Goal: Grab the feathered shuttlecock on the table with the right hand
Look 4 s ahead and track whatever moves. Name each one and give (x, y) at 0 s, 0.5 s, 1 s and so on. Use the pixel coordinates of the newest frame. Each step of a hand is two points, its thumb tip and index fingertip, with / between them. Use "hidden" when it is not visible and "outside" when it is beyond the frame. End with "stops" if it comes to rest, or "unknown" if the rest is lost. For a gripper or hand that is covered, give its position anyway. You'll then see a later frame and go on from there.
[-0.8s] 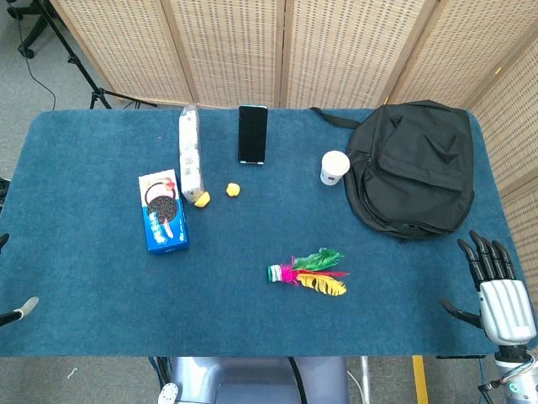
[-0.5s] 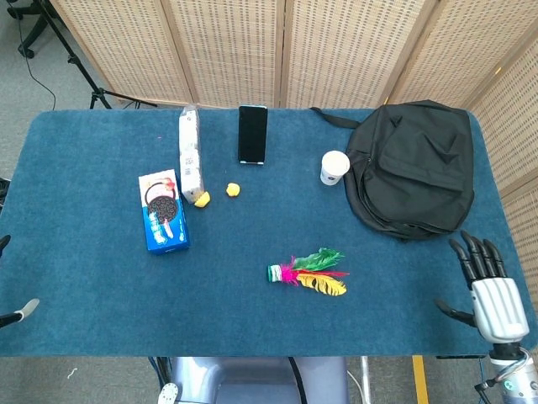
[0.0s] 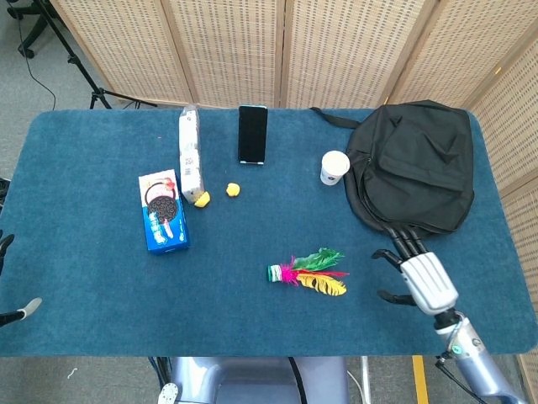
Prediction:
colorful feathered shuttlecock: (308, 272) (308, 272) (308, 272) (311, 270) (327, 260) (334, 249) (328, 249) stops
right hand: (378, 292)/(373, 257) (339, 281)/(335, 261) (338, 278)/(336, 263) (340, 273)/(338, 263) (352, 263)/(349, 252) (352, 257)/(347, 248) (339, 262)/(324, 233) (355, 266)/(342, 222) (377, 268)/(372, 221)

